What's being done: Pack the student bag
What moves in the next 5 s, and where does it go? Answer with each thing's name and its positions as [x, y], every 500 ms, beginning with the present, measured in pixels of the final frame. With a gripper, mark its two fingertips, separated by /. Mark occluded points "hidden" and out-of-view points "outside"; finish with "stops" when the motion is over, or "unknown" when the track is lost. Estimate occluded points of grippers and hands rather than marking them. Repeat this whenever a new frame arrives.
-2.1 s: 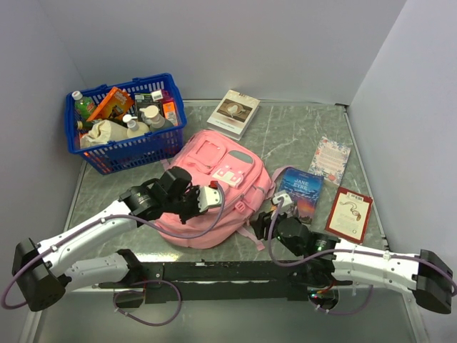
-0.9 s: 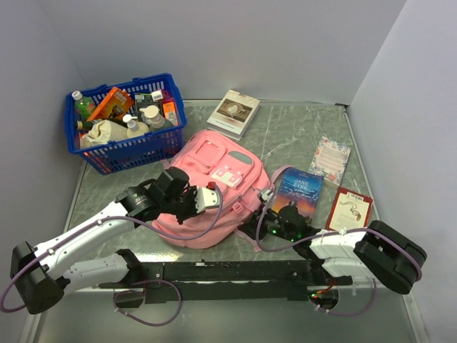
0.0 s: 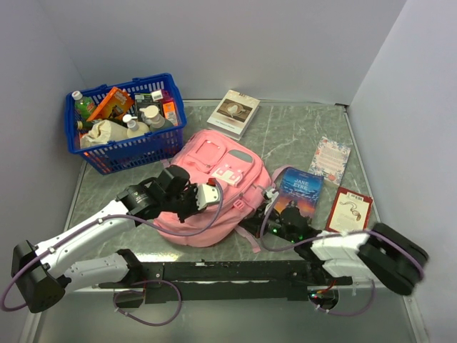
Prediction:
pink backpack: [213, 187] [215, 188] [218, 188] [218, 189] [221, 191] [228, 194] [235, 198] [240, 197] [244, 196] [248, 195] [235, 198]
robot's left gripper: [202, 211]/[202, 211] [209, 210]/[209, 210] [217, 206]/[217, 206] [217, 204]/[217, 204] [205, 183]/[205, 183] [202, 199]/[205, 218] [204, 204]/[199, 227] [207, 202]/[207, 204] [207, 192]/[206, 209] [210, 199]/[208, 207] [210, 203]/[210, 203]
robot's right gripper: [239, 222]/[239, 222] [241, 229]/[241, 229] [234, 235]/[234, 235] [217, 239]/[217, 239] [237, 233]/[237, 233] [256, 239]/[256, 239] [261, 240]/[261, 240] stops

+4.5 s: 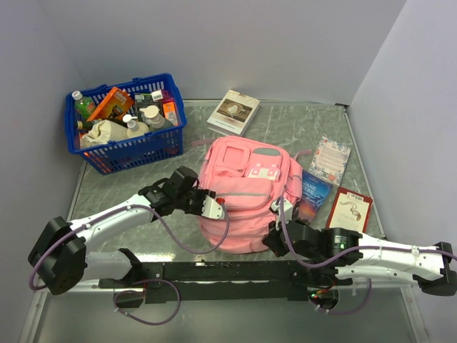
pink backpack: [248, 194] [235, 198] [222, 202] [210, 205] [225, 195] [227, 198] [228, 197] [223, 196] stops
robot's left gripper: [210, 199]/[208, 207] [210, 203]/[210, 203] [194, 220]/[194, 220] [203, 237]/[203, 237] [206, 217]/[206, 217] [203, 216]/[203, 216] [199, 212]/[199, 212] [194, 206]/[194, 206] [191, 208]/[191, 208] stops
robot's right gripper: [264, 241]/[264, 241] [264, 239]/[264, 239] [265, 225]/[265, 225] [263, 215]/[263, 215] [266, 223]/[266, 223] [262, 236]/[262, 236] [246, 243]/[249, 240] [248, 222]/[262, 215] [248, 218]/[261, 216] [246, 220]/[259, 220] [250, 222]/[263, 223]

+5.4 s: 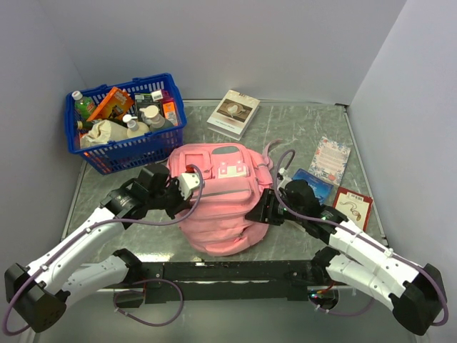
pink backpack: [221, 197] [217, 197] [211, 197] [207, 195] [211, 186] [225, 161] [239, 126] [238, 113] [233, 134] [228, 155] [227, 155]
robot's left gripper: [190, 205]/[190, 205] [192, 184]/[196, 192] [202, 212]/[203, 216] [204, 219]/[206, 227] [203, 215]/[204, 218] [212, 180]/[214, 184] [213, 170]/[216, 174] [204, 169]/[207, 173] [200, 168]/[205, 175] [204, 205]/[208, 212] [205, 193]/[209, 196]
robot's right gripper: [246, 216]/[254, 218] [239, 207]/[239, 207] [218, 199]/[218, 199] [210, 186]/[210, 186] [212, 176]/[212, 176] [228, 128]/[228, 128] [239, 73]/[239, 73] [242, 29]/[242, 29] [236, 161]/[236, 161] [234, 174]/[234, 174] [232, 174]/[232, 174]

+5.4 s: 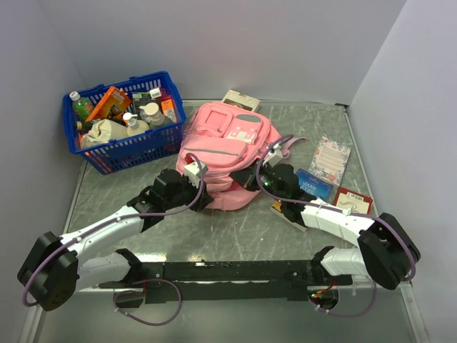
robot's left gripper: [208, 195]/[213, 199] [209, 194]/[216, 200] [215, 195]/[215, 195] [205, 194]/[205, 194] [208, 194]/[212, 198] [207, 198]/[213, 203] [204, 201]/[211, 206] [203, 199]/[213, 206] [205, 199]/[205, 199] [201, 200]/[201, 200] [178, 190]/[178, 190]
robot's right gripper: [230, 173]/[230, 173] [229, 174]/[229, 174] [230, 173]/[230, 173] [247, 176]/[247, 176] [235, 172]/[235, 172] [227, 174]/[227, 174] [224, 174]/[224, 174] [219, 174]/[219, 174] [217, 178]/[217, 178] [232, 178]/[232, 178] [246, 178]/[246, 178]

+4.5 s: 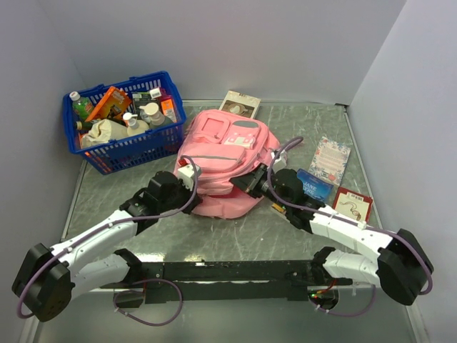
pink backpack: [225, 163] [229, 164] [231, 165] [227, 166] [224, 165] [219, 170] [216, 180] [217, 182] [211, 186] [182, 200] [168, 205]
robot's left gripper: [201, 200]/[201, 200] [179, 190]/[179, 190] [194, 192]/[201, 202] [206, 185]/[216, 208] [201, 175]/[213, 198] [195, 161]/[210, 186] [210, 180]/[215, 207] [216, 189]/[216, 191] [208, 180]/[208, 182] [173, 175]/[174, 176] [185, 203]/[186, 204]
robot's right gripper: [231, 179]/[231, 179] [246, 179]/[246, 179] [240, 180]/[240, 180] [231, 178]/[231, 178] [226, 177]/[226, 177] [224, 186]/[224, 186] [224, 192]/[224, 192] [224, 193]/[224, 193] [243, 159]/[257, 160] [258, 129]/[274, 139] [251, 120]/[261, 129]

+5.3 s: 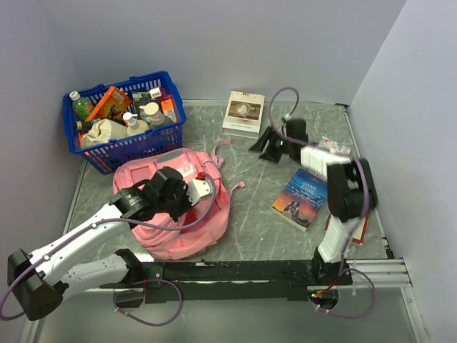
pink backpack: [173, 202] [188, 192] [188, 192] [190, 191] [192, 191] [191, 192] [187, 198] [188, 198] stops
robot's left gripper: [190, 207]/[191, 208] [215, 190]/[215, 190] [217, 188]/[218, 189] [216, 187]/[217, 187] [207, 167]/[207, 168] [194, 165]/[194, 166] [190, 178]/[191, 179] [199, 173]/[200, 174] stops
robot's right gripper: [249, 150]/[258, 157] [241, 193]/[243, 193] [231, 201]/[231, 201] [223, 211]/[223, 211] [225, 216]/[225, 216] [225, 210]/[232, 211] [254, 141]/[268, 152] [249, 119]/[257, 132] [250, 128]/[258, 141] [252, 124]/[257, 132] [255, 132]/[255, 132]

